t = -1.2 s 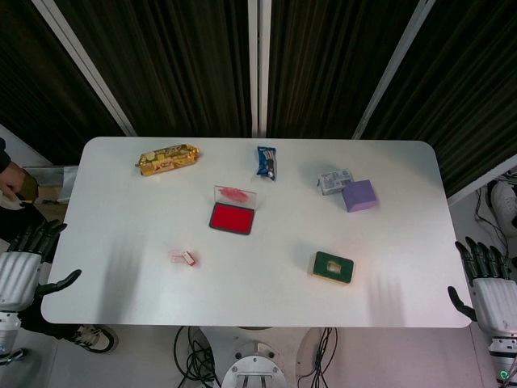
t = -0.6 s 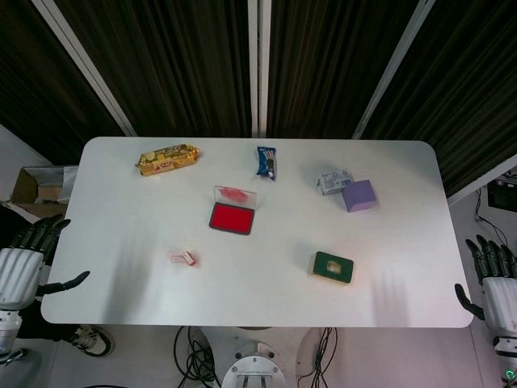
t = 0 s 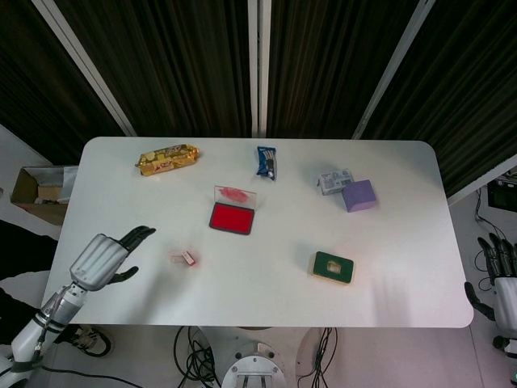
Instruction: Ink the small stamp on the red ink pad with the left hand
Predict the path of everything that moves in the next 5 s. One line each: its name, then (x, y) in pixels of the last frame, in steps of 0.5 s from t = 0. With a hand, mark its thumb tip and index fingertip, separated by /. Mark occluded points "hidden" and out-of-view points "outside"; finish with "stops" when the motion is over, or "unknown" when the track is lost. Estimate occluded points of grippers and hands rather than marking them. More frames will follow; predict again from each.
small white and red stamp: (189, 259) (189, 259) (189, 259) (189, 259) (190, 259) (191, 258) (195, 254) (212, 238) (229, 221) (232, 216) (231, 215)
left robot hand: (137, 268)/(154, 230) (166, 267)/(188, 235) (181, 270)/(200, 247) (187, 264)/(199, 250) (189, 261)/(196, 252) (189, 261)/(195, 252) (192, 258)/(196, 248) (211, 242)/(214, 232) (230, 226)/(231, 215) (233, 222)/(234, 210) (232, 220)/(233, 210)
right robot hand: (467, 284)/(479, 238) (473, 284)/(486, 238) (471, 284)/(484, 238) (473, 285)/(486, 240) (472, 285)/(485, 240) (472, 285)/(484, 240) (471, 284)/(483, 240) (471, 285)/(483, 240) (474, 288)/(487, 243) (479, 290)/(493, 245) (480, 290)/(494, 245)

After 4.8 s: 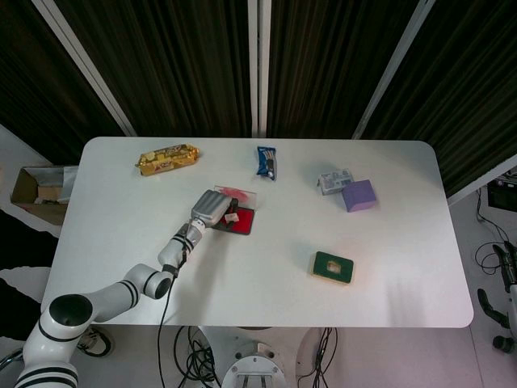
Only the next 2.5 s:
small white and red stamp: (232, 217) (230, 212) (209, 226) (178, 258) stops
left robot hand: (232, 223)/(233, 212) (231, 216)/(232, 206) (208, 231)/(210, 221) (177, 262)/(179, 252) stops
right robot hand: (480, 290)/(494, 246) (479, 289)/(494, 244) (472, 286)/(485, 242) (467, 288)/(477, 243) stops

